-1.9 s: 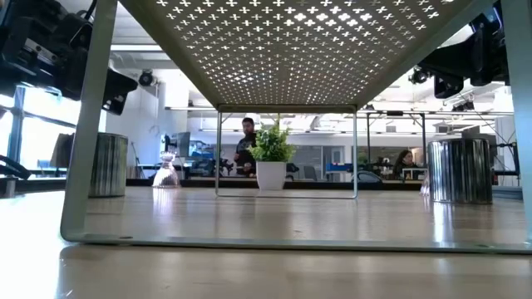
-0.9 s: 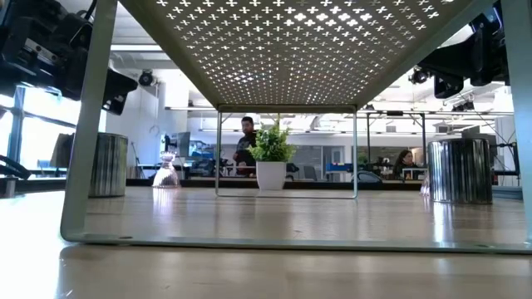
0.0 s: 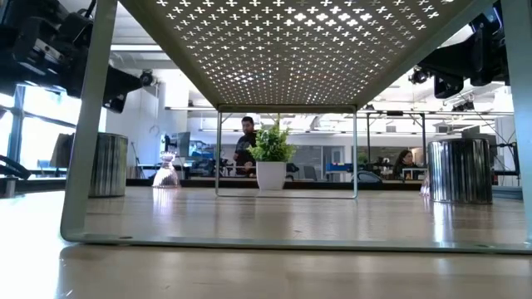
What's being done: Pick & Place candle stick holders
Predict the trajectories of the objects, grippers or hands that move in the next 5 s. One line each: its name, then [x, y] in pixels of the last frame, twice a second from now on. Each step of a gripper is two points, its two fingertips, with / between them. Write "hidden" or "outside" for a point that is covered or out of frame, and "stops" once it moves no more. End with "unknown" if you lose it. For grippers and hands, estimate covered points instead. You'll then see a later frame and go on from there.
robot's left gripper: [140, 81]/[140, 81] [138, 81]/[138, 81] [145, 88]/[138, 80] [152, 82]/[138, 67] [157, 57]/[145, 38] [152, 41]/[150, 25] [147, 10]/[154, 3] outside [178, 7]/[188, 5] [165, 68]/[179, 66] [168, 101]/[181, 99]
robot's right gripper: [407, 68]/[407, 68] [405, 67]/[405, 67] [403, 67]/[399, 73] [401, 68]/[396, 81] [401, 68]/[396, 81] [401, 67]/[396, 81] [401, 67]/[396, 81] [401, 71]/[396, 84] [401, 75]/[396, 89] [401, 80]/[396, 93] [401, 85]/[396, 98]

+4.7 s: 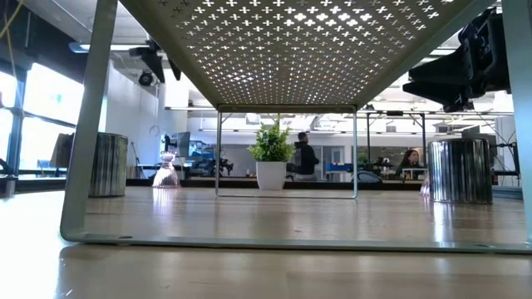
robot's left gripper: [164, 85]/[178, 84] [165, 104]/[179, 102] [162, 115]/[175, 114] [162, 130]/[175, 129] [163, 138]/[176, 138] [161, 139]/[174, 139] [161, 152]/[174, 154] stops
robot's right gripper: [401, 83]/[396, 96] [401, 87]/[397, 99] [401, 90]/[397, 102] [401, 90]/[397, 102] [402, 91]/[397, 103] [402, 92]/[397, 104] [402, 94]/[397, 105] stops

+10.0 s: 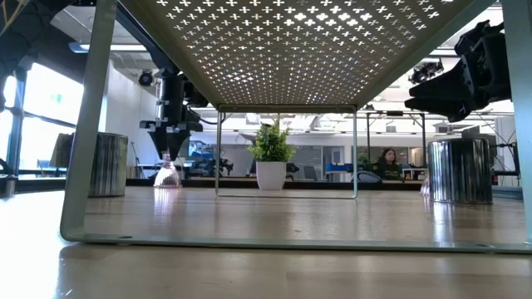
pink glass candlestick holder: [167, 170] [168, 170] [168, 170] [178, 149] [188, 127] [196, 110] hidden hidden hidden hidden hidden
robot's left gripper: [163, 159]/[171, 160] [164, 159]/[172, 160] [163, 159]/[171, 160] [163, 150]/[170, 151] [169, 120]/[174, 121] [197, 95]/[202, 95] [211, 87]/[214, 85] [221, 77]/[223, 74] [234, 53]/[236, 46] [237, 35]/[236, 24] [222, 58]/[220, 48]
robot's right gripper: [402, 102]/[398, 112] [402, 102]/[398, 112] [402, 102]/[398, 112] [401, 103]/[398, 113] [401, 102]/[398, 113] [403, 102]/[399, 112] [403, 103]/[399, 113] [403, 104]/[399, 115] [402, 117]/[398, 126] [401, 121]/[398, 130] [401, 121]/[398, 130]

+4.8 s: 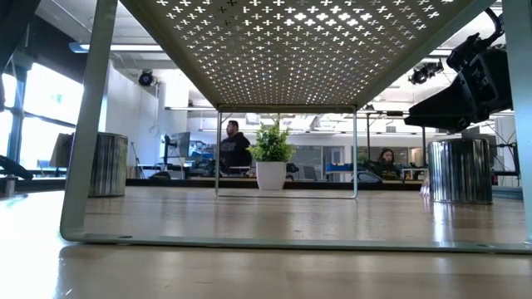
robot's left gripper: [228, 46]/[227, 36] [222, 60]/[219, 51] [231, 58]/[228, 49] [237, 57]/[234, 45] [241, 58]/[238, 45] [243, 52]/[240, 38] [250, 15]/outside [241, 12]/outside stops
robot's right gripper: [401, 121]/[398, 130] [401, 121]/[398, 130] [401, 121]/[398, 130] [401, 121]/[398, 130] [401, 123]/[398, 131] [401, 122]/[398, 131] [401, 122]/[398, 131] [401, 119]/[397, 129] [401, 113]/[396, 123] stops

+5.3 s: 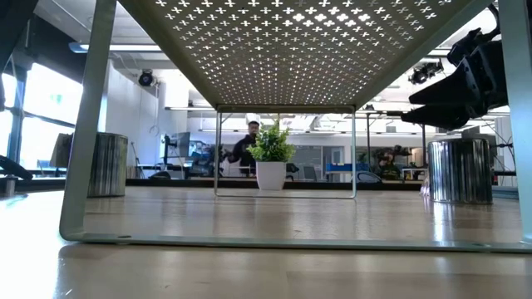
robot's left gripper: [241, 12]/outside [242, 12]/outside [238, 6]/outside [236, 1]/outside [236, 1]/outside [236, 0]/outside [236, 0]/outside [235, 4]/outside [227, 24]/[222, 6] stops
robot's right gripper: [401, 110]/[395, 127] [412, 66]/[389, 85] [421, 29]/[398, 52] [428, 59]/[419, 75] [439, 80]/[446, 94] [442, 122]/[448, 134] [440, 143]/[445, 151] [435, 143]/[441, 152] [436, 154]/[441, 159] [436, 173]/[439, 174] [447, 172]/[452, 172]

